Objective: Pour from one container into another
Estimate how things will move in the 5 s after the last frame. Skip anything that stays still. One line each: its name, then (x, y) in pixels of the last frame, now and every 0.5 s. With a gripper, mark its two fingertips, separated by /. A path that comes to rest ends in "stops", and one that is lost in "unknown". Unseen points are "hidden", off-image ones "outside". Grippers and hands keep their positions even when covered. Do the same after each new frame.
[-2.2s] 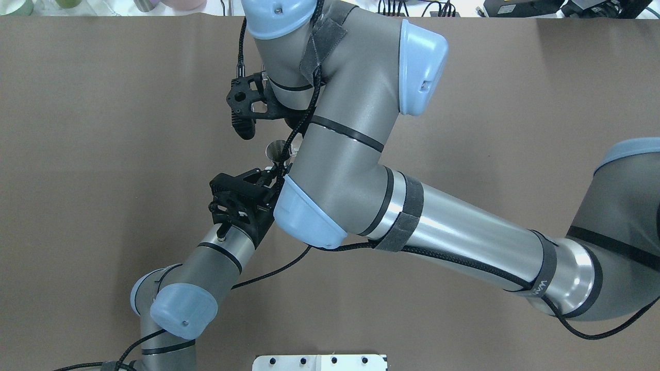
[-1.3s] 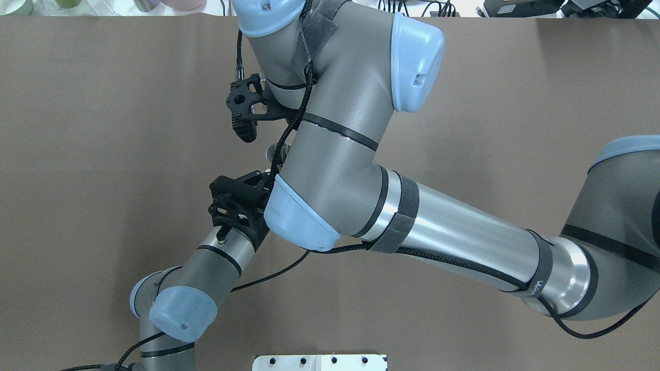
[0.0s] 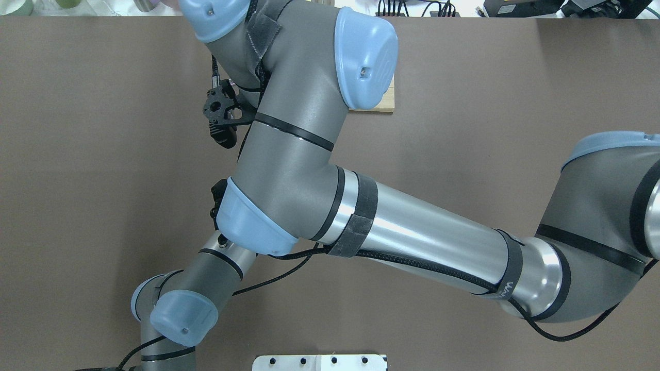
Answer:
steel double-cone jigger: hidden hidden (284, 167) (283, 167) (269, 167) (240, 169) (211, 170) (167, 176) (150, 178) (131, 177) (127, 169)
small clear glass cup: hidden hidden hidden (322, 130) (382, 137) (424, 152) (466, 168) (508, 175) (517, 181) (523, 186) (526, 188)
robot's left gripper: (286, 167)/(295, 171) (286, 167)/(296, 171) (286, 167)/(296, 170) (286, 167)/(295, 170) (276, 168)/(285, 172) (255, 171)/(264, 175) (211, 167)/(220, 170) (171, 173)/(180, 175) (150, 176)/(160, 178) (129, 173)/(139, 175) (132, 166)/(141, 167)
robot's right gripper: (317, 163)/(312, 140) (315, 164)/(310, 141) (320, 157)/(315, 134) (343, 150)/(337, 126) (389, 156)/(383, 130) (425, 171)/(420, 145) (461, 187)/(458, 162) (495, 190)/(493, 167) (506, 197)/(506, 176) (512, 201)/(511, 181) (512, 200)/(512, 181)

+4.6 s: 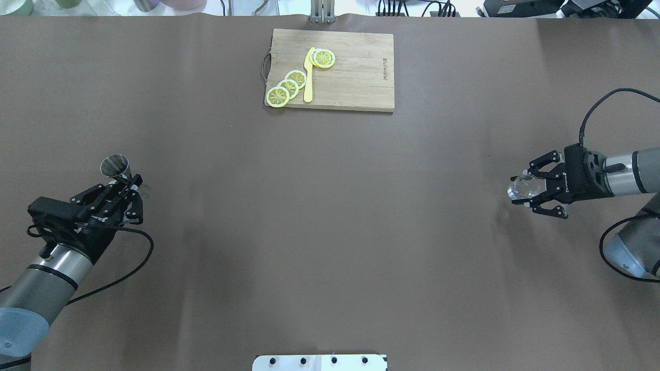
steel double-cone jigger: (127, 176) (127, 167) (124, 163) (124, 163) (124, 164) (124, 165) (124, 164) (125, 164) (124, 164) (124, 165) (125, 170)
robot's right gripper: (512, 200)/(511, 181) (513, 200)/(513, 181) (515, 201)/(515, 182) (515, 201)/(515, 182) (517, 202)/(517, 183) (517, 202)/(517, 184) (515, 202)/(515, 183) (513, 202)/(513, 177) (515, 205)/(515, 173) (525, 202)/(525, 166) (548, 188)/(547, 152)

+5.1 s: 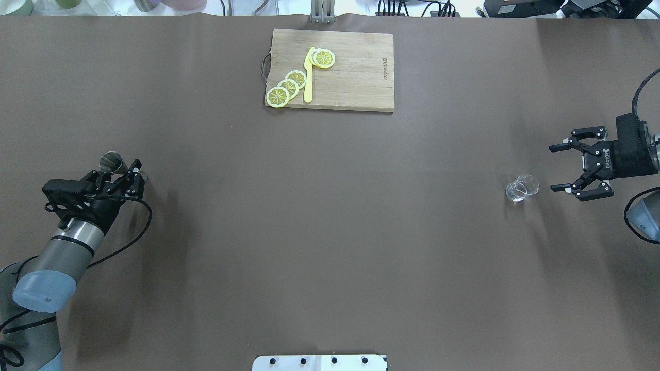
robot's left gripper: (120, 159)/(140, 160) (112, 155)/(134, 156) (102, 159)/(128, 160) (100, 162)/(135, 164) (108, 172)/(144, 176) (92, 181)/(128, 187) (76, 185)/(109, 191) (59, 170)/(90, 173) (43, 171)/(75, 171) (32, 160)/(69, 157) outside/(31, 154)
robot's right gripper: (550, 187)/(549, 151) (566, 161)/(569, 128) (589, 119)/(603, 94) (618, 91)/(648, 79) outside outside outside outside outside outside outside

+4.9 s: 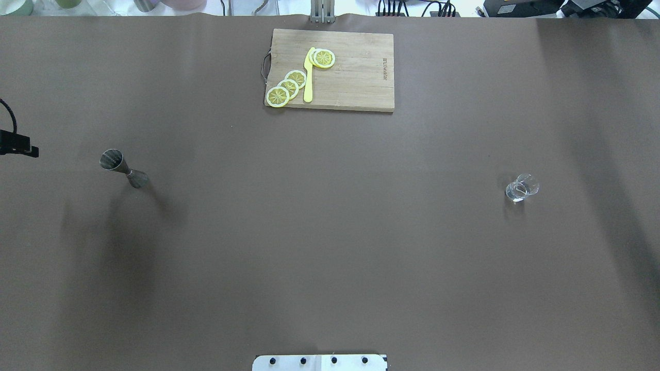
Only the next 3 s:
robot's left gripper: (3, 160)/(40, 154) outside outside outside outside outside outside

